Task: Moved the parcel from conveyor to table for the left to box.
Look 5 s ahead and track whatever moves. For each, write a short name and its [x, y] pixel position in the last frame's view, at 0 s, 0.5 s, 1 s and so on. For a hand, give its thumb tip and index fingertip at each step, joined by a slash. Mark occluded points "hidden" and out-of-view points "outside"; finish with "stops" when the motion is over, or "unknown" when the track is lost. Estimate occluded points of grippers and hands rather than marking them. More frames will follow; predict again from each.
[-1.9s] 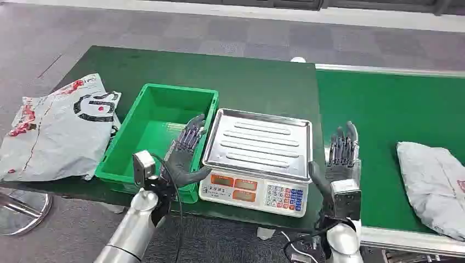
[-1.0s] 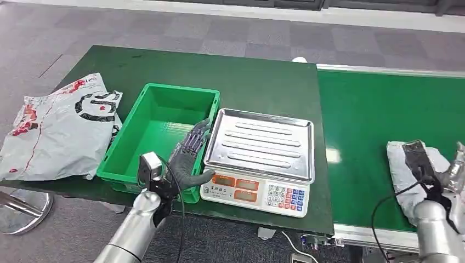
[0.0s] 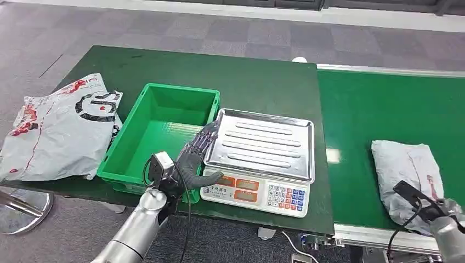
small grey parcel with red print: [408, 185] [395, 179] [402, 141] [391, 116] [283, 132] [271, 138] [262, 142] stops
left robot hand: [222, 174]/[218, 121] [220, 172]/[215, 120] [218, 176]/[211, 125] [219, 177]/[214, 125] [222, 179]/[218, 124] [221, 180]/[217, 125] [221, 181]/[216, 125] [219, 174]/[213, 123] [208, 152]/[197, 107] [218, 141]/[206, 99] [243, 145]/[235, 102]
right robot hand: [420, 203]/[442, 199] [403, 198]/[420, 189] [418, 146]/[440, 140] [421, 125]/[446, 124] [275, 142]/[279, 125] [265, 145]/[272, 128] [257, 147]/[264, 129] [255, 153]/[259, 124] [313, 131]/[356, 89] [348, 125]/[416, 67] [350, 134]/[419, 65]

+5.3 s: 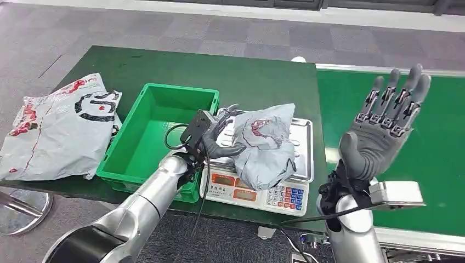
small grey parcel with red print: [263, 145] [264, 147] [264, 150] [254, 135] [240, 110] [198, 84] [178, 131] [176, 135] [175, 129] [172, 134] [170, 143]
left robot hand: [244, 147]/[237, 105] [249, 156]/[242, 122] [251, 164]/[249, 138] [241, 150]/[236, 128] [224, 125]/[211, 103] [190, 122]/[173, 84] [177, 134]/[164, 114] [175, 134]/[162, 113] [167, 99]/[135, 66] [175, 107]/[151, 65] [187, 128]/[179, 78]
right robot hand: [349, 134]/[418, 65] [340, 135]/[407, 64] [328, 134]/[389, 66] [326, 133]/[383, 71] [330, 134]/[387, 76] [333, 131]/[392, 75] [331, 112]/[379, 59] [330, 103]/[379, 54] [334, 101]/[383, 56] [332, 106]/[381, 64] [330, 112]/[378, 73]

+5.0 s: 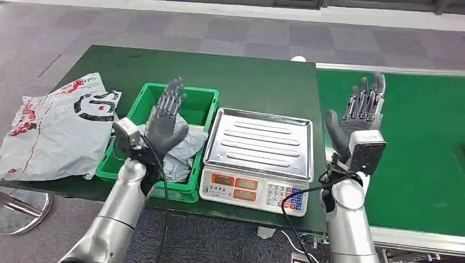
long flat grey parcel: hidden [463, 148] [461, 158] [458, 165] [456, 173] [453, 180] [450, 185] [447, 186] [444, 187] [440, 188] [436, 189]
left robot hand: [187, 128]/[179, 78] [224, 163]/[217, 107] [227, 167]/[218, 111] [227, 167]/[219, 112] [227, 168]/[220, 113] stops
right robot hand: [330, 112]/[378, 73] [333, 143]/[374, 108] [333, 147]/[371, 110] [331, 147]/[369, 111] [329, 147]/[366, 112] [330, 146]/[363, 112] [333, 144]/[359, 110] [333, 143]/[363, 110] [333, 143]/[366, 110] [341, 139]/[379, 110] [381, 130]/[432, 117]

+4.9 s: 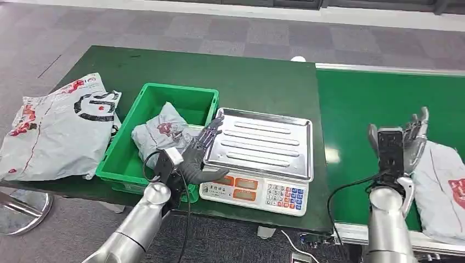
long flat grey parcel: [437, 189] [432, 189] [425, 187] [418, 186] [409, 178] [417, 124] [419, 80] [342, 79] [266, 108] [247, 130] [244, 140]
left robot hand: [227, 170]/[222, 116] [227, 171]/[220, 118] [223, 172]/[216, 120] [219, 173]/[212, 122] [214, 172]/[207, 123] [212, 174]/[204, 125] [214, 172]/[206, 122] [217, 166]/[209, 115] [222, 165]/[213, 113] [217, 155]/[198, 106] [203, 135]/[171, 92]
right robot hand: [372, 126]/[424, 108] [418, 147]/[464, 153] [415, 167]/[454, 172] [413, 188]/[444, 192] [405, 186]/[429, 189] [408, 154]/[430, 150] [406, 131]/[431, 122] [350, 130]/[368, 115] [290, 148]/[294, 129] [275, 165]/[276, 135] [280, 173]/[284, 126]

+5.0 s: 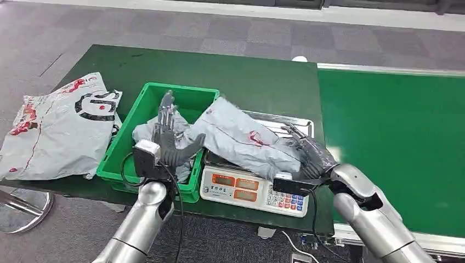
long flat grey parcel: [244, 140] [249, 145] [253, 147] [255, 149] [253, 143] [218, 101] [180, 117] [172, 124] [173, 128] stops
plump grey parcel with red smears: hidden hidden hidden [462, 148] [460, 154] [459, 159] [455, 165] [453, 169] [451, 173] [448, 176] [445, 178]
left robot hand: [203, 135]/[171, 92] [195, 121]/[154, 83] [225, 142]/[201, 103] [257, 170]/[251, 133] [244, 159]/[236, 133] [200, 128]/[183, 101] [185, 130]/[167, 106] [181, 133]/[163, 105] [183, 133]/[164, 98] [172, 137]/[172, 99] [156, 142]/[183, 101]
right robot hand: [280, 173]/[284, 126] [284, 161]/[297, 104] [304, 146]/[341, 78] [327, 138]/[386, 66] [325, 143]/[379, 77] [330, 145]/[385, 83] [329, 148]/[387, 84] [331, 148]/[390, 84] [337, 148]/[399, 85] [341, 143]/[394, 89] [345, 136]/[386, 94]

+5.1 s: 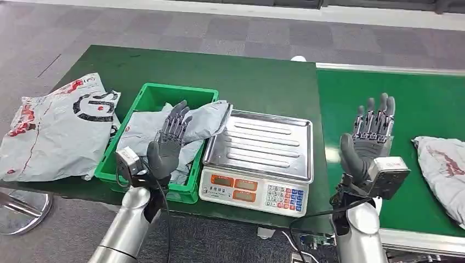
plump grey parcel with red smears: [445, 179] [441, 179] [437, 180] [434, 181] [429, 181] [424, 182] [419, 182] [412, 182] [412, 150] [414, 109] [416, 69]
left robot hand: [153, 143]/[185, 102] [177, 149]/[195, 104] [200, 155]/[205, 107] [223, 161]/[215, 110] [222, 161]/[214, 111] [221, 161]/[212, 112] [223, 163]/[214, 113] [225, 165]/[217, 115] [223, 166]/[215, 117] [221, 167]/[212, 118] [219, 168]/[209, 119]
right robot hand: [346, 135]/[384, 94] [339, 138]/[375, 102] [332, 140]/[365, 110] [325, 142]/[356, 118] [361, 137]/[400, 119] [397, 132]/[443, 120] [410, 159]/[451, 154] [416, 194]/[449, 195] [417, 178]/[446, 177] [415, 149]/[443, 144] [414, 120]/[440, 111]

